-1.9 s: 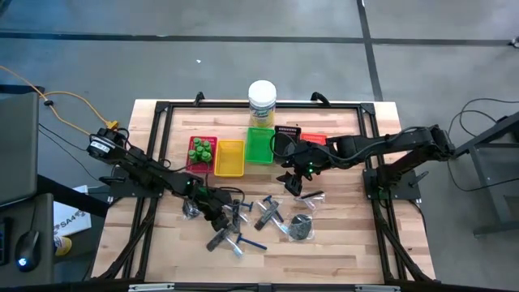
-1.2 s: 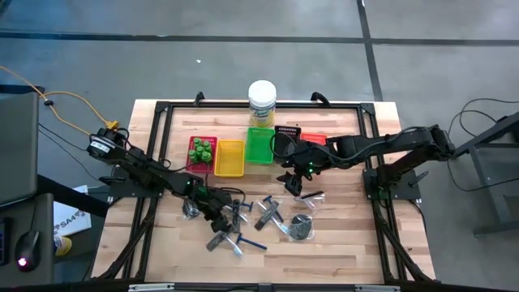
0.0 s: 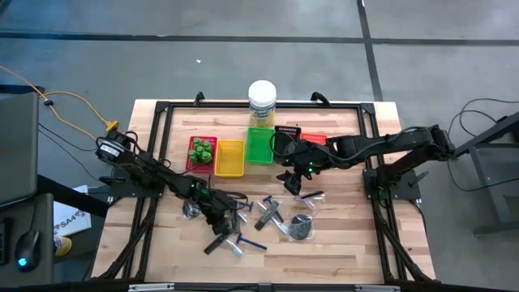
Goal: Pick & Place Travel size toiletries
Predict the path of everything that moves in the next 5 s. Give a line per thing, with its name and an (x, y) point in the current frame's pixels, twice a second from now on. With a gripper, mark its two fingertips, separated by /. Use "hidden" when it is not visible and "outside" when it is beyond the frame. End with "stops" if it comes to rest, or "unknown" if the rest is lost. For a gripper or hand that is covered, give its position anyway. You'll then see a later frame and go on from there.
wrapped black comb: (217, 243) (219, 242) (226, 216) (226, 165) (229, 162) (232, 160) stops
robot's left gripper: (227, 235)/(228, 236) (229, 233)/(229, 233) (232, 204)/(232, 204) (226, 154)/(226, 154) (228, 145)/(228, 145) (227, 143)/(232, 145) (225, 155)/(229, 157) (221, 194)/(228, 196) (225, 209)/(235, 212) (227, 214)/(235, 216) (227, 217)/(235, 219)
robot's right gripper: (277, 176)/(282, 165) (274, 131)/(282, 121) (278, 131)/(285, 123) (283, 132)/(289, 123) (284, 133)/(290, 123) (284, 134)/(290, 124) (286, 138)/(292, 128) stops

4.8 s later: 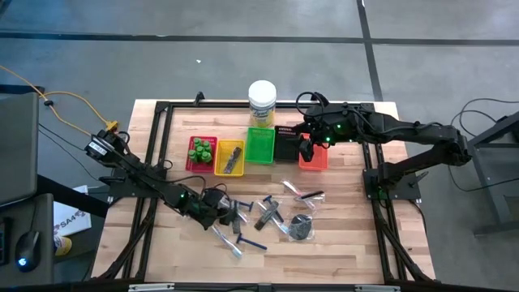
wrapped black comb: (235, 217) (236, 218) (238, 218) (240, 217) (242, 216) (242, 201) (238, 172) (233, 159) stops
robot's left gripper: (227, 217)/(235, 219) (232, 221)/(240, 224) (235, 218)/(243, 220) (237, 216)/(240, 217) (243, 219)/(243, 219) (239, 201)/(239, 201) (242, 169)/(242, 169) (233, 154)/(233, 154) (232, 156)/(233, 156) (227, 155)/(232, 157) (225, 153)/(230, 155)
robot's right gripper: (286, 140)/(291, 130) (285, 140)/(291, 130) (285, 140)/(291, 130) (285, 140)/(291, 130) (285, 140)/(291, 130) (286, 140)/(291, 130) (286, 140)/(291, 130) (286, 140)/(291, 130) (286, 138)/(291, 128) (286, 138)/(291, 129) (297, 162)/(305, 155)

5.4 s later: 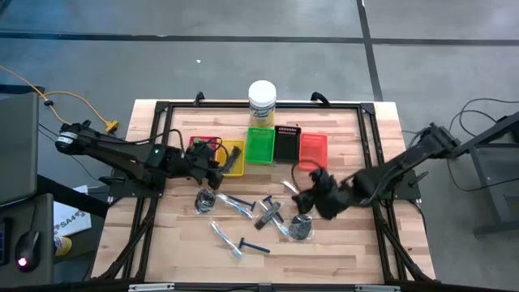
wrapped black comb: (267, 216) (267, 216) (267, 216) (267, 216) (267, 216) (267, 216) (263, 210) (256, 199) (249, 187) (243, 173) (237, 159)
robot's left gripper: (220, 163)/(224, 166) (218, 163)/(222, 167) (217, 163)/(221, 167) (217, 163)/(221, 167) (217, 164)/(221, 168) (217, 164)/(221, 168) (215, 162)/(219, 166) (206, 155)/(210, 159) stops
robot's right gripper: (292, 196)/(301, 192) (278, 212)/(288, 212) (274, 208)/(284, 210) (272, 203)/(280, 206) (270, 204)/(277, 206) (272, 205)/(275, 205) (271, 203)/(271, 203) (265, 198)/(265, 198) (247, 162)/(247, 162) (239, 143)/(239, 143) (233, 144)/(233, 144)

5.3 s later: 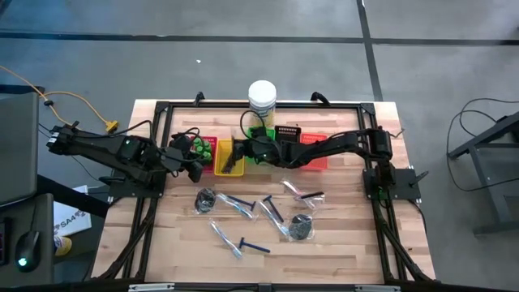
robot's right gripper: (234, 142)/(234, 142) (230, 145)/(230, 145) (232, 145)/(232, 145) (228, 148)/(228, 148) (227, 149)/(230, 148) (243, 156)/(248, 153) (304, 182)/(309, 178) (306, 203)/(307, 191) (300, 205)/(300, 193) stops

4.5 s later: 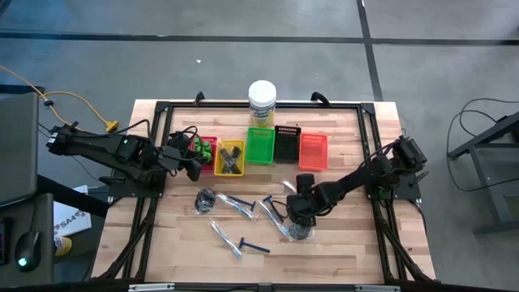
wrapped black comb: hidden hidden hidden hidden hidden hidden hidden (286, 191) (276, 182) (264, 174) (253, 163)
robot's left gripper: (204, 154)/(208, 158) (205, 156)/(208, 160) (205, 156)/(209, 160) (219, 159)/(221, 165) (212, 165)/(212, 171) (206, 166)/(206, 172) (207, 167)/(206, 172) (207, 167)/(206, 172) (207, 167)/(206, 173) (209, 171)/(208, 176) (209, 173)/(209, 178)
robot's right gripper: (299, 206)/(298, 194) (299, 202)/(298, 194) (299, 199)/(299, 197) (302, 200)/(302, 200) (306, 201)/(306, 201) (299, 198)/(299, 198) (291, 197)/(291, 197) (279, 190)/(280, 190) (267, 178)/(267, 178) (256, 167)/(256, 167) (243, 158)/(243, 157)

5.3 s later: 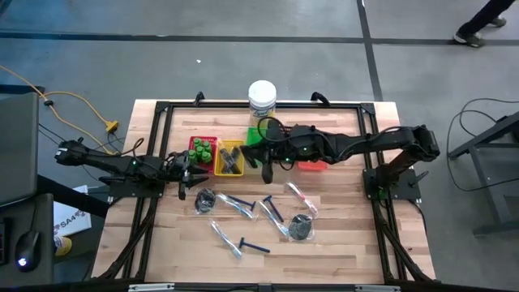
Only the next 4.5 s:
wrapped black comb: (249, 157) (249, 157) (248, 156) (247, 154) (247, 154) (247, 157) (246, 158) (241, 156) (235, 158) (232, 160)
robot's left gripper: (209, 173)/(209, 179) (209, 173)/(209, 179) (209, 170)/(209, 175) (210, 162)/(210, 167) (234, 156)/(235, 169) (255, 155)/(257, 168) (256, 164)/(256, 164) (243, 155)/(243, 155) (231, 157)/(231, 158) (225, 155)/(232, 157)
robot's right gripper: (243, 149)/(243, 149) (243, 150)/(243, 150) (242, 149)/(242, 149) (242, 145)/(242, 145) (242, 145)/(242, 145) (241, 149)/(241, 149) (241, 155)/(241, 153) (257, 147)/(259, 131) (283, 128)/(289, 112) (285, 135)/(289, 119)

